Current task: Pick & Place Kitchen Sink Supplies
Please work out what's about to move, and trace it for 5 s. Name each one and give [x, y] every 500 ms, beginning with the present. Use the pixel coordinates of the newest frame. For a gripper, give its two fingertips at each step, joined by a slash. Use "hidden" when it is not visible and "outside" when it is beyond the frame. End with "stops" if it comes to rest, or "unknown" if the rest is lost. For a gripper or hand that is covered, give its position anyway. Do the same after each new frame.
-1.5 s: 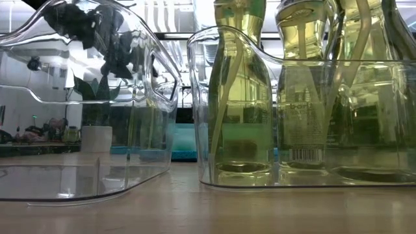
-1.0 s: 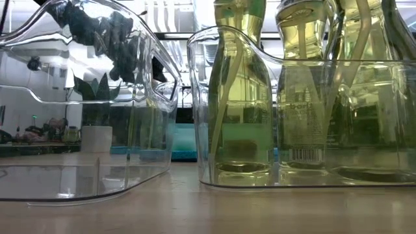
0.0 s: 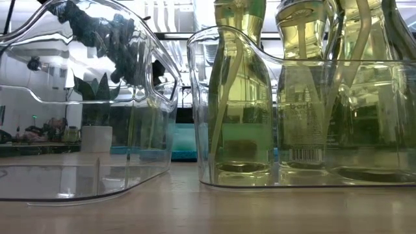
yellow spray bottle: [147, 114] [159, 86] [172, 57] [184, 29] [193, 7] [196, 3] [195, 2] [192, 2] [190, 1] hidden hidden
robot's left gripper: [155, 80]/[159, 79] [154, 71]/[158, 70] [161, 40]/[165, 36] [170, 0]/outside outside outside outside outside outside outside outside

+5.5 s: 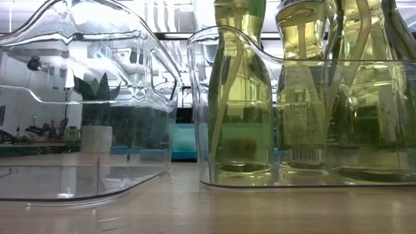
yellow spray bottle: hidden [358, 1] [363, 11] [365, 47] [363, 65] [361, 76] [359, 86] stops
robot's left gripper: outside outside outside outside outside outside outside [136, 59]/[145, 46] [126, 109]/[139, 98] [139, 126]/[153, 115] [143, 138]/[158, 130]
robot's right gripper: outside outside outside outside/[301, 10] [295, 40]/[302, 52] [290, 1]/[298, 24] outside outside outside stops

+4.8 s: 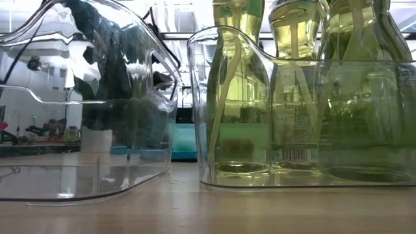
blue sponge: [169, 155] [169, 155] [168, 153] [115, 107] [61, 60] [8, 13] [31, 90] [43, 139] [47, 162] stops
clear plastic bin: [81, 107] [81, 107] [81, 107] [81, 107] [81, 107] [81, 107] [85, 107] [88, 108] stops
robot's left gripper: [139, 137]/[153, 127] [139, 145]/[154, 137] [143, 145]/[148, 143] [140, 131]/[140, 131] [115, 64]/[115, 64] [44, 36]/[44, 36] [9, 111]/[9, 111] [13, 107]/[18, 105] [59, 66]/[76, 53] outside outside
robot's right gripper: outside outside outside outside outside outside outside outside outside outside [263, 48]/[271, 58]

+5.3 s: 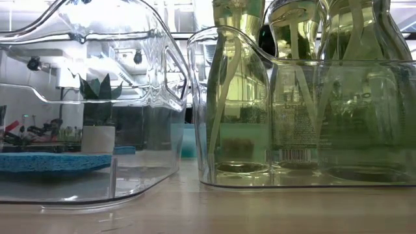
robot's right gripper: [265, 82]/[273, 89] [272, 122]/[277, 125] [275, 140]/[280, 143] [276, 144]/[277, 144] [277, 130]/[277, 130] [270, 85]/[270, 85] [238, 27]/[238, 27] outside outside outside outside

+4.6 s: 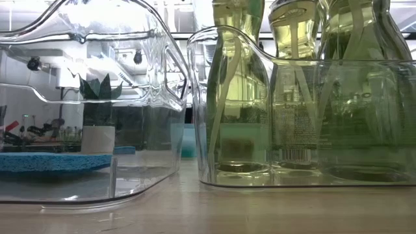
blue sponge: [47, 162] [47, 162] [47, 162] [47, 162] [46, 163] [43, 163] [41, 163] stops
blue sponge: hidden hidden hidden hidden [58, 54] [52, 76] [47, 98] [39, 127] [34, 145] stops
clear plastic bin: [91, 108] [91, 108] [91, 108] [91, 108] [89, 108] [84, 108] [79, 108] stops
robot's left gripper: outside outside outside outside [59, 48]/[62, 46] [60, 70]/[62, 67] [41, 72]/[60, 58] [47, 27]/[70, 7] [126, 14]/outside [121, 73]/[127, 71] [122, 118]/[127, 120]
robot's right gripper: outside outside [201, 8]/[201, 8] [214, 9]/[214, 9] [221, 7]/[221, 7] [221, 7]/[221, 7] [221, 7]/[221, 7] [221, 7]/[221, 7] [221, 7]/[221, 7] [223, 3]/[223, 3] outside

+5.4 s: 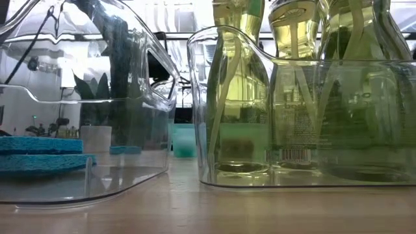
blue sponge: [125, 150] [125, 150] [126, 150] [127, 112] [149, 41] hidden hidden hidden hidden [32, 14] [32, 42]
robot's left gripper: [128, 127]/[130, 131] [129, 137]/[129, 142] [129, 144]/[129, 144] [135, 116]/[135, 116] [147, 25]/[147, 25] outside outside outside outside outside [29, 1]/[29, 1]

